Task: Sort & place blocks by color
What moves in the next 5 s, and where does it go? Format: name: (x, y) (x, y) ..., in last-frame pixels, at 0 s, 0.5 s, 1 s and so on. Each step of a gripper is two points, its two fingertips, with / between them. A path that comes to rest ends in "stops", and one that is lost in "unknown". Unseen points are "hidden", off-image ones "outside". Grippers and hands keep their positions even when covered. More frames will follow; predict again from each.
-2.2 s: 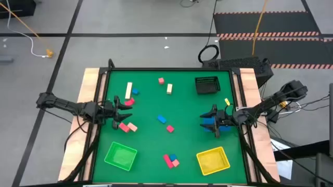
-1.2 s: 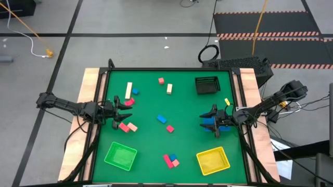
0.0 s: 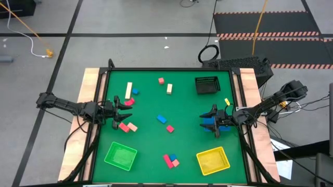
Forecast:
robot's left gripper: (133, 109)/(133, 115) (133, 109)/(133, 115) (133, 109)/(133, 115) (133, 109)/(133, 115) (133, 109)/(133, 115) (132, 107)/(133, 113) (126, 98)/(126, 104) (126, 96)/(126, 101) (128, 91)/(129, 94) stops
robot's right gripper: (200, 125)/(200, 117) (200, 125)/(200, 117) (201, 123)/(200, 115) (200, 117)/(200, 110) (193, 100)/(196, 94) (193, 97)/(195, 91) (188, 98)/(190, 94) (171, 94)/(175, 91) (167, 91)/(171, 90) (165, 87)/(171, 87) (165, 87)/(172, 87)

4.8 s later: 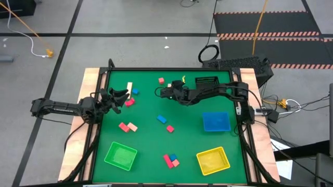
short natural wood block: (169, 89) (169, 89) (170, 87) (174, 81) hidden hidden (203, 89) stops
red arch block: (130, 102) (130, 102) (130, 102) (130, 102) (130, 102) (130, 102) (130, 102) (131, 101) (134, 100) stops
robot's left gripper: (129, 91)/(130, 94) (129, 90)/(130, 94) (129, 90)/(131, 94) (126, 87)/(129, 92) (131, 93)/(133, 96) (135, 100)/(137, 104) (130, 102)/(132, 107) (123, 100)/(127, 103) (126, 102)/(130, 106) (129, 101)/(133, 104) (131, 100)/(135, 104)
robot's right gripper: (166, 87)/(172, 86) (165, 89)/(172, 89) (166, 90)/(170, 89) (179, 82)/(182, 80) (200, 85)/(203, 84) (199, 88)/(205, 87) (196, 82)/(203, 81) (190, 76)/(197, 73) stops

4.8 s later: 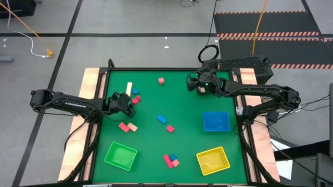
red arch block: (136, 100) (136, 99) (152, 104) (152, 104) (152, 104) (152, 104) (152, 105) (152, 105) (152, 105) (154, 106) (159, 106)
robot's left gripper: (131, 100)/(135, 103) (131, 100)/(135, 103) (136, 104)/(136, 104) (145, 105)/(147, 108) (148, 101)/(149, 109) (151, 100)/(151, 108) (155, 100)/(154, 108) (151, 100)/(150, 109) (151, 102)/(151, 109) (150, 107)/(151, 110) (159, 104)/(160, 108)
robot's right gripper: (189, 76)/(196, 72) (189, 76)/(196, 72) (189, 76)/(196, 72) (192, 81)/(199, 78) stops

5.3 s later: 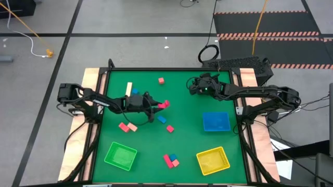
red arch block: (164, 104) (165, 106) (166, 107) (170, 109) (171, 105) (170, 105) (171, 105) (180, 109) (191, 114) (202, 120) (212, 126)
robot's left gripper: (162, 105)/(163, 108) (164, 100)/(165, 104) (165, 105)/(166, 110) (169, 107)/(170, 112) (169, 104)/(171, 109) (169, 103)/(170, 108) (169, 105)/(170, 111) (165, 99)/(168, 107) (162, 102)/(165, 108) (160, 103)/(163, 109) (155, 101)/(157, 107)
robot's right gripper: (192, 81)/(199, 78) (189, 82)/(195, 83) (174, 88)/(176, 88) (171, 99)/(173, 100) (169, 106)/(171, 107) (170, 106)/(171, 106) (171, 105)/(172, 104) (178, 108)/(180, 108) (203, 120)/(206, 121) (212, 123)/(218, 123) (204, 124)/(212, 125)

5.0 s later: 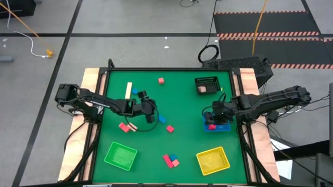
salmon arch block: (124, 127) (124, 127) hidden hidden hidden hidden hidden hidden hidden (130, 156) (122, 156)
robot's left gripper: (155, 101)/(157, 107) (132, 113)/(133, 119) (123, 122)/(122, 128) (128, 127)/(127, 132) (129, 126)/(128, 132) (125, 125)/(124, 131) (127, 126)/(127, 132) (127, 128)/(127, 132) (144, 135)/(144, 140) (130, 154)/(131, 158) (122, 151)/(125, 159)
robot's right gripper: (204, 124)/(212, 125) (193, 119)/(197, 117) (193, 121)/(197, 118) (193, 122)/(197, 119) (192, 122)/(196, 118) (191, 121)/(195, 118) (191, 122)/(195, 118) (191, 122)/(195, 119) (191, 122)/(194, 118) (191, 121)/(194, 116) (190, 120)/(193, 115)

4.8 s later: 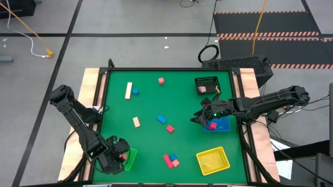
blue rectangular block: (162, 119) (162, 119) (162, 119) (162, 119) (162, 119) (162, 119) (163, 120) (174, 132) (195, 154) (206, 163) (210, 162)
robot's left gripper: (124, 154)/(125, 160) (127, 146)/(129, 154) (134, 142)/(136, 148) (136, 139)/(138, 145) (136, 139)/(137, 146) (136, 139)/(137, 146) (137, 137)/(138, 144) (140, 130)/(142, 137) (143, 122)/(145, 129) (140, 120)/(143, 126) (135, 118)/(139, 122)
robot's right gripper: (190, 120)/(193, 115) (185, 117)/(188, 111) (172, 118)/(176, 111) (163, 119)/(168, 111) (161, 120)/(167, 113) (160, 122)/(165, 114) (161, 120)/(163, 117) (173, 133)/(174, 130) (201, 164)/(202, 160) (214, 166)/(217, 162) (215, 167)/(219, 162)

